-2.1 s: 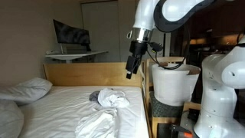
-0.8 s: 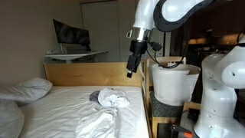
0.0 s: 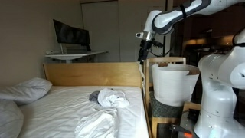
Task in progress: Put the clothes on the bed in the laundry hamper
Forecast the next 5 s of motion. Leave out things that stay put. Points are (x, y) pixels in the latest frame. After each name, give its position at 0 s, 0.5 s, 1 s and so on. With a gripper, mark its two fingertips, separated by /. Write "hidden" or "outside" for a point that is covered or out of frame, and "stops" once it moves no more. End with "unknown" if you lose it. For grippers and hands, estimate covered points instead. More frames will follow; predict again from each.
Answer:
gripper: (139, 61)/(141, 65) (138, 61)/(141, 65) (138, 61)/(141, 65) (138, 62)/(139, 65) (126, 71)/(127, 75) (120, 84)/(122, 89) (119, 84)/(121, 89) (106, 82)/(107, 89) (106, 94)/(105, 101) (106, 98)/(106, 104) (107, 105)/(107, 113)

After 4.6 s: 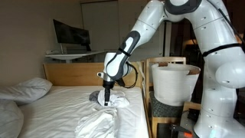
white and blue garment: (98, 126) (98, 126) (98, 126) (98, 126) (99, 126) (102, 125) (106, 121) (86, 117) (79, 98) (85, 86) (90, 84)
gripper: (106, 98)/(106, 105) (106, 106)/(106, 114) (102, 108)/(103, 117) (109, 116)/(111, 124) (107, 119)/(108, 125) (113, 115)/(114, 117) (114, 107)/(115, 108) (87, 100)/(87, 101) (82, 80)/(82, 81) (87, 68)/(87, 68) (96, 71)/(96, 72)

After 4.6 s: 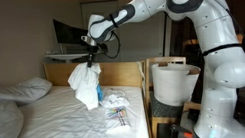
white and blue garment: (86, 84) (91, 84) (95, 83) (101, 81) (118, 64) (136, 50) (156, 46) (166, 55) (168, 62) (167, 67) (167, 71)
gripper: (89, 67)/(89, 68) (95, 73)/(94, 74) (94, 75)/(94, 76) (104, 66)/(103, 66) (122, 49)/(121, 49) (140, 37)/(139, 37) (161, 33)/(160, 34) (171, 44)/(170, 45) (172, 52)/(170, 53) (170, 52)/(163, 54) (154, 49)/(145, 52)

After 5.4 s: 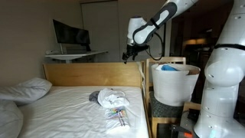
folded white printed shirt: (117, 120) (117, 120) (117, 120) (117, 120) (117, 120) (117, 120) (117, 120) (117, 120) (117, 120) (120, 120) (124, 119)
gripper: (133, 60)/(126, 63) (118, 85)/(111, 90) (121, 94)/(117, 99) (127, 94)/(124, 99) (127, 102)/(124, 108) (120, 124)/(111, 133) (114, 128)/(104, 136) (115, 117)/(106, 125) (117, 114)/(108, 121) (121, 114)/(113, 122) (124, 116)/(120, 121)

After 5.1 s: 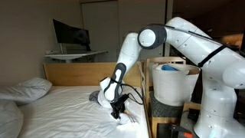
folded white printed shirt: (125, 119) (125, 119) (122, 114) (116, 104) (112, 100) (106, 100) (106, 91) (114, 81) (118, 72) (118, 69) (120, 68)
gripper: (124, 116)/(121, 120) (125, 116)/(123, 119) (121, 114)/(119, 116) (115, 101)/(112, 103) (112, 96)/(110, 98) (108, 98)/(105, 100) (106, 89)/(103, 90) (116, 79)/(113, 80) (121, 69)/(118, 70) (120, 66)/(117, 67) (122, 65)/(119, 66)

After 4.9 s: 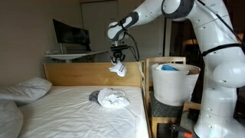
folded white printed shirt: (119, 68) (132, 65) (141, 61) (150, 58) (158, 59) (165, 60) (173, 62) (180, 64) (179, 69) (179, 71) (180, 71)
gripper: (121, 66)/(118, 66) (133, 61)/(131, 62) (146, 58)/(143, 58) (153, 55)/(150, 56) (153, 56)/(151, 57) (165, 57)/(162, 58) (175, 58)/(172, 60) (181, 60)/(179, 62) (182, 62)/(178, 65) (176, 61)/(167, 65) (163, 58)/(154, 59)

